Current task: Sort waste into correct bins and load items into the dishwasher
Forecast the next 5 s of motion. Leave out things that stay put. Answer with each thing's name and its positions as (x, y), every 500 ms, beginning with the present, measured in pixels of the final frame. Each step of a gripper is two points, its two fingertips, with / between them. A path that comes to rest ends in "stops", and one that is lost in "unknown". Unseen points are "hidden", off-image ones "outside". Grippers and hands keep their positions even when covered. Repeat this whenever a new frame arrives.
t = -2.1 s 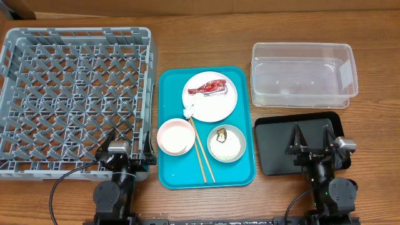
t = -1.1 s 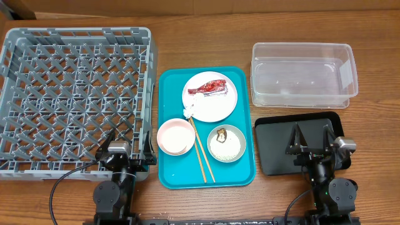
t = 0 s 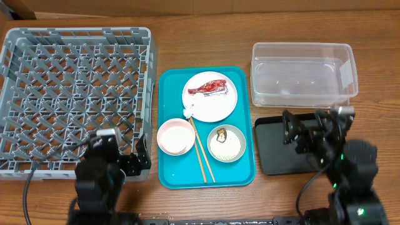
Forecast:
crumpled white napkin: (194, 106) (194, 106) (194, 106) (208, 95) (245, 63) hidden (294, 84) stops
red wrapper: (208, 88) (208, 88) (208, 88) (208, 88) (208, 88) (208, 89) (207, 89) hidden hidden (281, 76) (281, 76)
robot's right gripper: (285, 113)/(315, 112) (248, 77)/(275, 73) (190, 97)/(217, 93) (203, 104)/(204, 104) (272, 56)/(291, 62) (209, 103)/(222, 81) (204, 98)/(209, 86) (227, 63)/(227, 63) (292, 48)/(311, 64) (249, 109)/(273, 110) (201, 158)/(213, 150)

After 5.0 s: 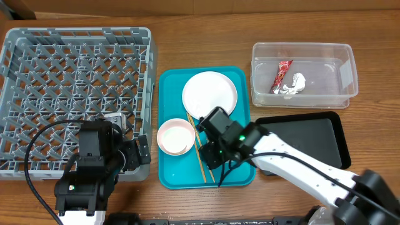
grey bowl: hidden hidden (262, 129) (270, 133) (290, 125) (304, 121) (303, 126) (292, 124) (231, 96) hidden (209, 94)
white rice: hidden hidden (264, 131) (276, 139) (294, 141) (299, 140) stops
brown food scrap: hidden hidden hidden hidden (297, 140) (305, 144) (305, 144) (305, 144) hidden hidden hidden
robot's right gripper: (202, 158)/(215, 150) (211, 156)/(212, 155) (223, 132)/(224, 132) (262, 128)/(262, 128) (304, 110)/(304, 110) (317, 107)/(317, 107) (316, 107)/(316, 107) (309, 112)/(309, 112) (224, 98)/(224, 98) (201, 109)/(205, 107) (189, 119)/(202, 113)

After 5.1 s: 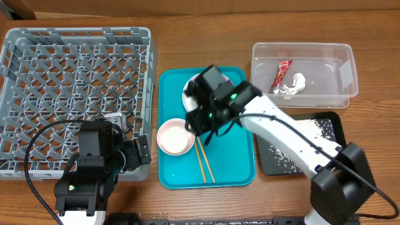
white cup: (175, 139) (176, 140) (192, 125) (207, 97) (188, 106) (173, 109) (131, 115) (90, 120) (80, 128) (82, 135) (84, 138)
wooden chopstick: (197, 149) (197, 149) (200, 147) (205, 143) stops
wooden chopstick: (202, 148) (202, 148) (204, 147) (209, 144) stops
robot's left gripper: (112, 147)/(146, 141) (112, 147)/(146, 141) (112, 147)/(146, 142) (155, 111)/(180, 118) (184, 99)/(194, 122) (186, 99)/(193, 121) (181, 102)/(190, 112) (85, 129)/(105, 119) (67, 141)/(85, 129) (70, 142)/(92, 128) (73, 129)/(102, 111)
robot's right gripper: (188, 128)/(200, 122) (184, 141)/(195, 136) (197, 134)/(198, 134) (212, 104)/(213, 104) (202, 109)/(202, 109) (201, 112)/(201, 112) (206, 112)/(212, 114) (298, 98)/(318, 104) (302, 100)/(321, 107) (302, 101)/(321, 108) (301, 103)/(322, 110)

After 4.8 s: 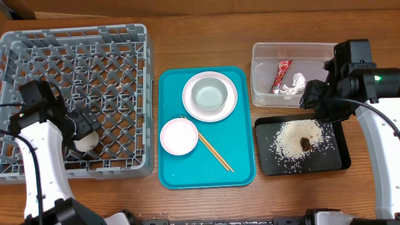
pink bowl: (179, 136) (179, 136) (179, 136) (161, 109) (142, 87) (121, 86) (108, 92) (110, 85) (112, 88) (110, 101) (127, 98)
robot's left gripper: (67, 143)/(95, 124) (147, 116)/(178, 117) (193, 145)/(206, 149) (193, 134)/(193, 134) (145, 89)/(146, 89) (127, 88)/(127, 88) (114, 96)/(114, 96) (113, 87)/(113, 87) (115, 91)/(115, 91) (93, 109)/(101, 100) (115, 89)/(135, 91)
robot's right gripper: (302, 103)/(322, 109) (299, 106)/(326, 114) (299, 106)/(326, 114) (299, 106)/(326, 114) (299, 107)/(326, 115) (299, 107)/(326, 116) (299, 108)/(326, 116) stops

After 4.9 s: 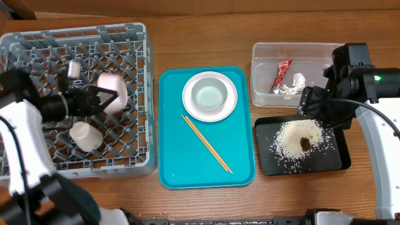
pink bowl: (112, 93) (184, 117) (183, 147) (182, 149) (182, 149) (184, 154) (185, 157) (188, 158) (199, 162) (208, 164) (208, 164)
wooden chopstick: (204, 143) (204, 143) (205, 145) (205, 145) (205, 145) (205, 145) (205, 145) (205, 145) (210, 142) (216, 138) (216, 138)
wooden chopstick: (209, 145) (209, 145) (209, 146) (209, 146) (209, 146) (209, 146) (209, 146) (209, 146) (213, 142) (218, 137) (218, 137)
robot's left gripper: (102, 95)/(119, 93) (145, 94)/(172, 101) (157, 98)/(184, 106) (154, 106)/(183, 112) (156, 113)/(187, 121) (177, 132)/(200, 138) (167, 150)/(195, 157) (172, 153)/(200, 162) (188, 159)/(212, 168) (177, 152)/(198, 155) (175, 155)/(183, 155)
robot's right gripper: (299, 110)/(326, 119) (299, 111)/(326, 119) (299, 111)/(326, 119) (297, 111)/(321, 119) (251, 127)/(263, 129) (234, 150)/(245, 153) (234, 151)/(245, 154) (234, 151)/(245, 154) (234, 151)/(245, 154) (231, 155)/(241, 157) (229, 169)/(231, 170)

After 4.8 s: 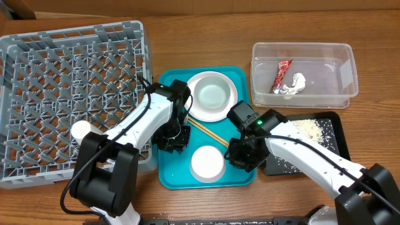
pink bowl: (208, 164) (208, 164) (209, 161) (213, 155) (216, 148) (216, 147) (212, 147) (209, 152) (206, 159) (204, 164) (204, 165)
wooden chopstick: (216, 138) (216, 138) (216, 136) (218, 132) (220, 129) stops
wooden chopstick: (218, 137) (218, 137) (219, 135) (221, 131) (222, 127) stops
robot's left gripper: (173, 153)/(180, 153) (182, 157)/(190, 158) (179, 156)/(189, 158) (193, 154)/(203, 156) (181, 145)/(194, 147) (179, 139)/(191, 140) (179, 141)/(191, 142) (182, 141)/(193, 142) (194, 143)/(205, 145) (180, 149)/(193, 151) (174, 151)/(186, 152)
robot's right gripper: (235, 166)/(237, 167) (228, 169)/(230, 170) (223, 171)/(224, 172) (217, 165)/(218, 166) (240, 148)/(243, 149) (235, 146)/(238, 147) (233, 148)/(236, 148) (229, 149)/(231, 149) (222, 150)/(225, 151) (227, 157)/(230, 158) (223, 160)/(227, 160)

